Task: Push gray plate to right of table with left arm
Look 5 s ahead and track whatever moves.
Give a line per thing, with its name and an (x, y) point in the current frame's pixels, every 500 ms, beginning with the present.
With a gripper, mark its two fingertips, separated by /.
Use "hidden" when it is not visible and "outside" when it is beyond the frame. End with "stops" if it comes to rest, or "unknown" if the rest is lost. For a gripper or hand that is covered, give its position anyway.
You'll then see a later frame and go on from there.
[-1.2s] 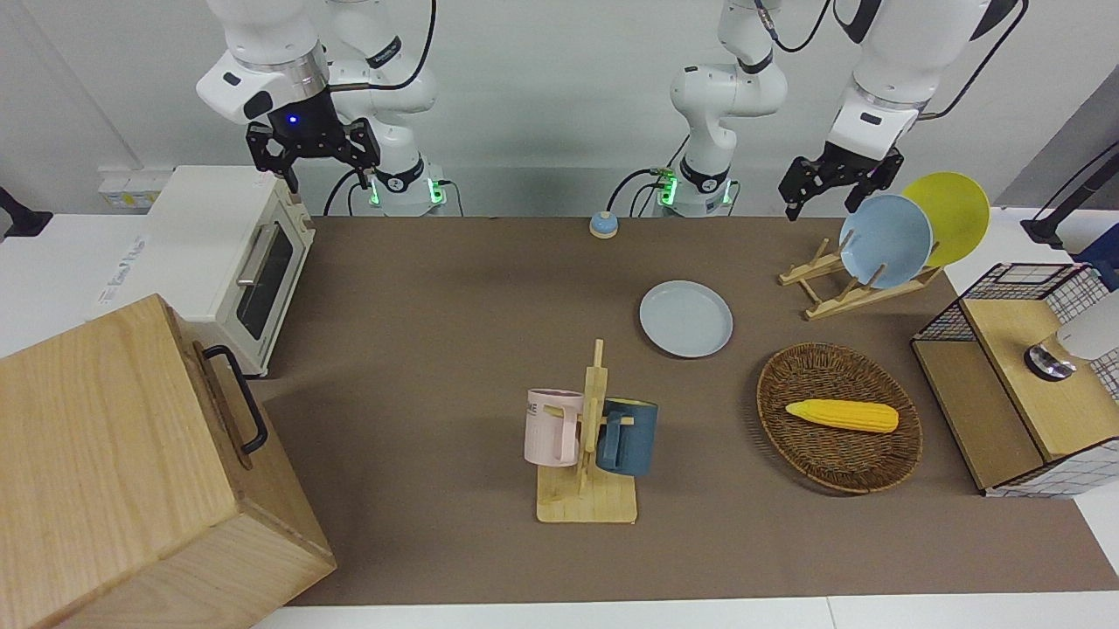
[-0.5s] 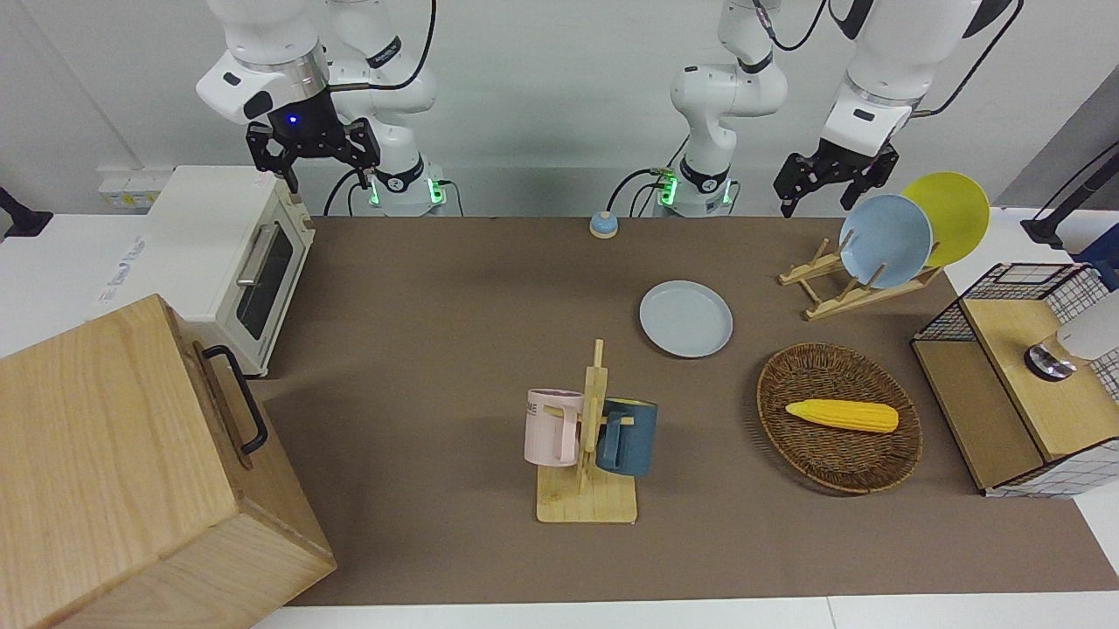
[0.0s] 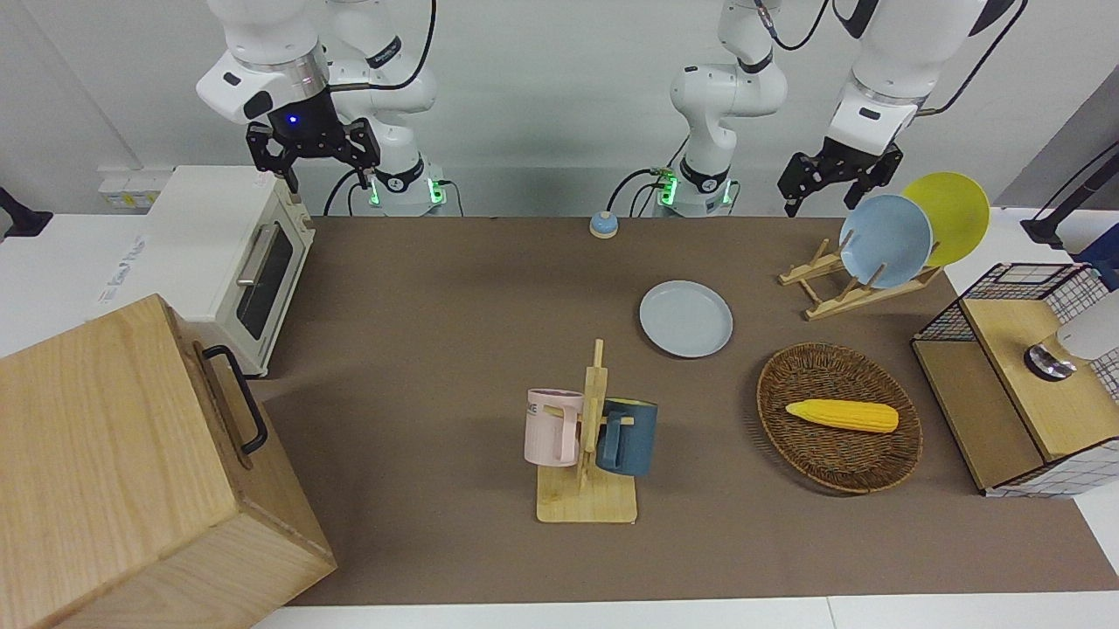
gray plate: (685, 318) (685, 318) (685, 318) (685, 318) (685, 318) (685, 318) (685, 318) (686, 318) (675, 318) (643, 317) (601, 315)
right gripper: (790, 217)/(850, 210) (794, 220)/(851, 211) (785, 236)/(841, 227) (765, 273)/(815, 264) (750, 283)/(795, 274) (732, 299)/(770, 292) (719, 311)/(747, 306) (718, 314)/(731, 312) (709, 313)/(717, 311) (678, 310)/(685, 308) (636, 309)/(643, 307)

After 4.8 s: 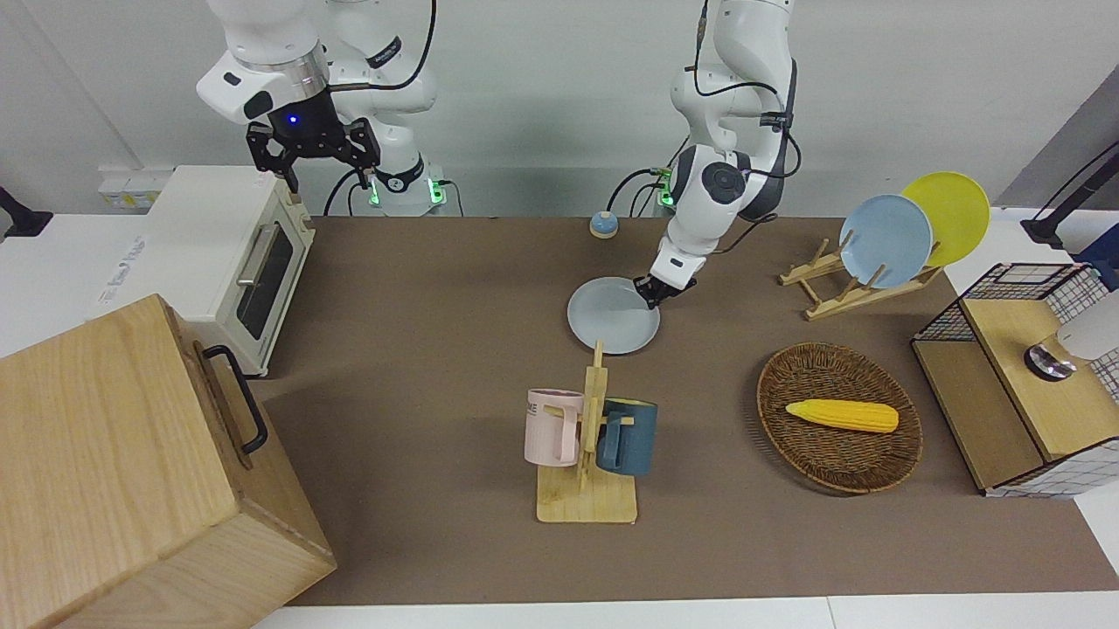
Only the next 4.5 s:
gray plate: (614, 314) (581, 316) (540, 318) (517, 318) (504, 320) stops
right gripper: (649, 308)/(656, 306) (618, 311)/(623, 309) (577, 309)/(584, 308) (553, 309)/(561, 308) (533, 313)/(549, 309) (527, 306)/(569, 303) (597, 304)/(644, 300) (673, 302)/(724, 298) (739, 278)/(793, 274) (769, 255)/(825, 252)

